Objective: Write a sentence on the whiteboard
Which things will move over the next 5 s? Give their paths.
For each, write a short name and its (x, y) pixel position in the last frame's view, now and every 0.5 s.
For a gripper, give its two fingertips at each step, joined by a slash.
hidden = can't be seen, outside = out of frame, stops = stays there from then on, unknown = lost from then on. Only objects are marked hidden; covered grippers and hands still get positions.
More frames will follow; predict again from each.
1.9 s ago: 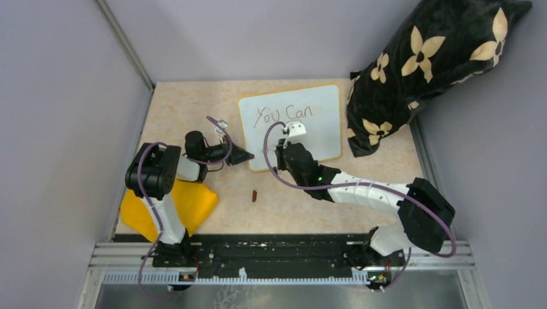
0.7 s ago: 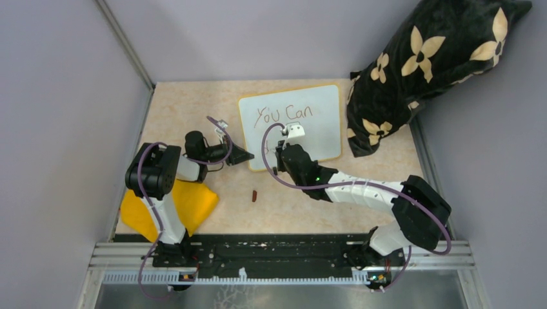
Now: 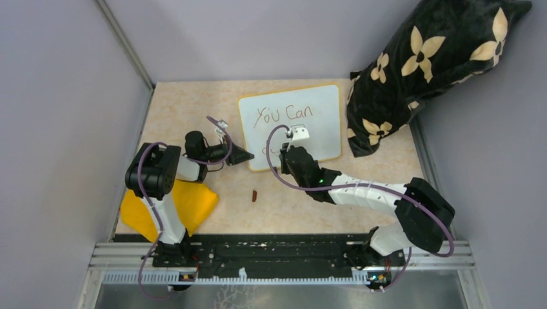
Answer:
white marker pen: (283, 155) (284, 150) (282, 149) (281, 149) (281, 150) (293, 144) (295, 144) (294, 147) (296, 151) stops
robot's right gripper: (282, 154)/(284, 154) (283, 150)/(285, 150) (281, 146)/(283, 146) (278, 148)/(280, 147) (278, 151)/(281, 150) (290, 140)/(292, 140) (294, 143)/(296, 142) (294, 144)/(296, 144) (295, 150)/(297, 150) stops

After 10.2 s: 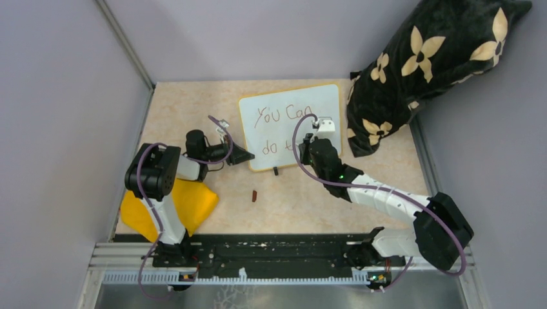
white marker pen: (302, 147) (303, 146) (305, 148) (307, 150) (310, 150) (310, 145) stops
robot's right gripper: (302, 145)/(304, 145) (303, 144)/(305, 144) (305, 145)/(307, 145) (307, 149)/(309, 149) (310, 147)/(312, 147) (309, 140)/(312, 140) (310, 138)/(312, 138) (310, 138)/(312, 138) (311, 138)/(313, 138) (311, 139)/(313, 139) (311, 142)/(314, 142)

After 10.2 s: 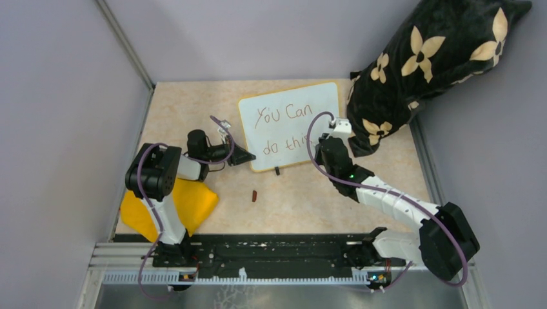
white marker pen: (318, 148) (315, 150) (316, 149) (327, 151) (334, 155) (330, 152) (327, 147) stops
robot's right gripper: (318, 146)/(321, 146) (314, 149)/(316, 149) (312, 149)/(314, 149) (330, 148)/(332, 149) (334, 152)/(336, 153) (328, 149)/(330, 150) stops

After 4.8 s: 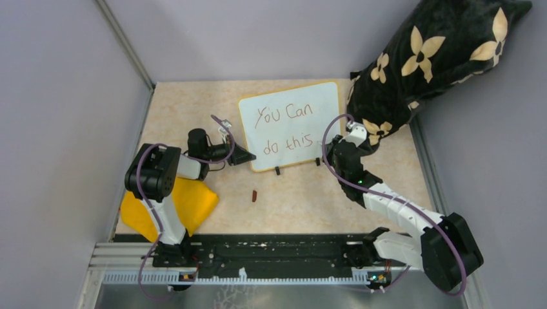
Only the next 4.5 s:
white marker pen: (327, 147) (327, 147) (328, 146) (329, 147) (331, 149) (332, 150) (334, 151) (338, 149) (339, 153) (338, 156)
robot's left gripper: (255, 156)/(255, 157) (255, 156)/(255, 156) (255, 156)/(255, 156) (255, 156)/(255, 157) (254, 156)/(256, 158) (253, 154)/(257, 158) (246, 148)/(255, 154) (195, 140)/(214, 132) (207, 158)/(224, 150) (237, 174)/(255, 175)
robot's right gripper: (326, 146)/(328, 146) (326, 146)/(328, 147) (327, 147)/(329, 147) (329, 144)/(331, 145) (331, 147)/(333, 147) (332, 148)/(334, 148) (334, 148)/(336, 148) (340, 146)/(342, 146) (339, 150)/(341, 150) (341, 157)/(343, 157)

